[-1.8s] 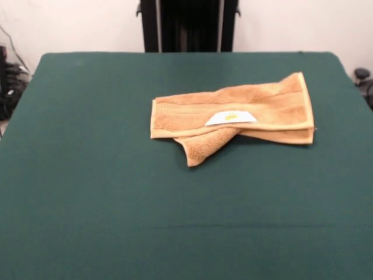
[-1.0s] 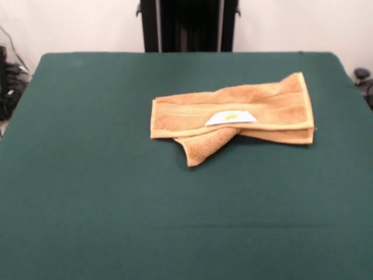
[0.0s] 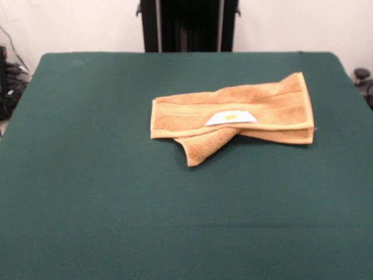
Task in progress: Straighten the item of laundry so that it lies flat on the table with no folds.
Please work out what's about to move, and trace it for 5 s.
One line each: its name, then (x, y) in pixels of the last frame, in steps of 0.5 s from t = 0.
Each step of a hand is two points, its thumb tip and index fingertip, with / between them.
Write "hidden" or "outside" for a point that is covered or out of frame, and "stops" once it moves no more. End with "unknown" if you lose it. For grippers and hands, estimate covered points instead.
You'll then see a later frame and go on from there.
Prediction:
white paper sign with red writing: hidden hidden hidden hidden hidden hidden hidden hidden hidden (154, 41) (159, 107)

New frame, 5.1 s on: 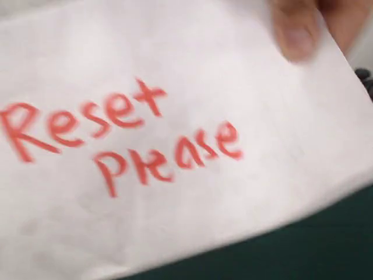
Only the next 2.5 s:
white paper sign with red writing: (160, 121) (189, 207) (167, 200) (187, 196) (205, 182) (163, 152)
human hand: (300, 56)/(280, 29) (364, 170)/(344, 131) (341, 154)/(318, 115) (334, 146)/(309, 108) outside (357, 131)/(341, 85)

